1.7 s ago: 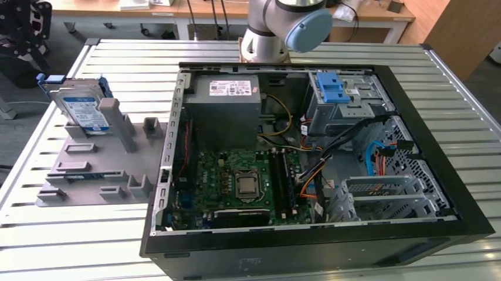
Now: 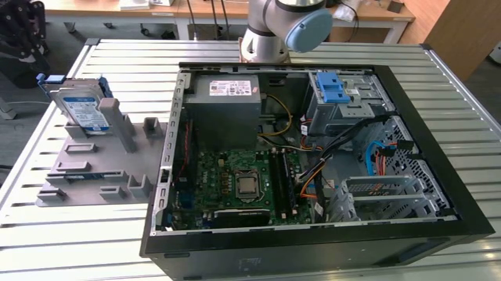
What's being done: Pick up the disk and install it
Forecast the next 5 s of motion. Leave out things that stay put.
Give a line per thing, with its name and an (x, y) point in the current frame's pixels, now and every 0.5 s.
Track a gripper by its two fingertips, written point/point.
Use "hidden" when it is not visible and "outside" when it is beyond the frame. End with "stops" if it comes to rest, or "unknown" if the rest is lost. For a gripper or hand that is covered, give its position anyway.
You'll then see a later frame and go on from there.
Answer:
gripper: (43, 71)/(42, 71) (43, 71)/(42, 71) (46, 67)/(39, 75) (48, 64)/(36, 78) (52, 61)/(35, 80) (55, 63)/(38, 83) (57, 66)/(41, 86) (58, 69)/(43, 88) (58, 71)/(44, 90) stops

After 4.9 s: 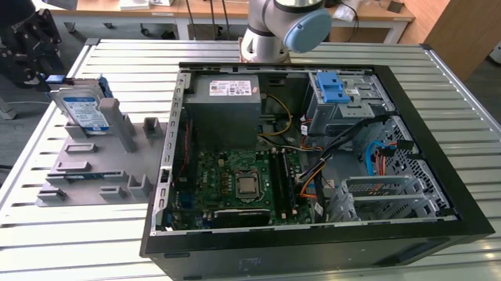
gripper: (59, 72)/(45, 92) (60, 72)/(46, 92) (61, 74)/(47, 93) (62, 76)/(49, 95) (64, 78)/(50, 97) (64, 80)/(53, 97) (65, 81)/(54, 98) (66, 82)/(55, 99) (67, 84)/(57, 101) stops

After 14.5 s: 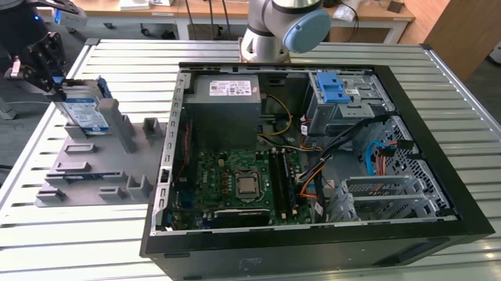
hard disk in blue caddy: (81, 105) (80, 105) (80, 103) (79, 102) (78, 101) (77, 100) (77, 98) (76, 97) (75, 96) stops
gripper: (65, 92)/(60, 101) (64, 90)/(59, 100) (64, 89)/(58, 99) (63, 89)/(57, 98) (62, 87)/(56, 97) (61, 86)/(55, 95) (60, 84)/(54, 94) (59, 83)/(53, 92) (58, 81)/(52, 90) (57, 79)/(51, 89) (55, 77)/(49, 87)

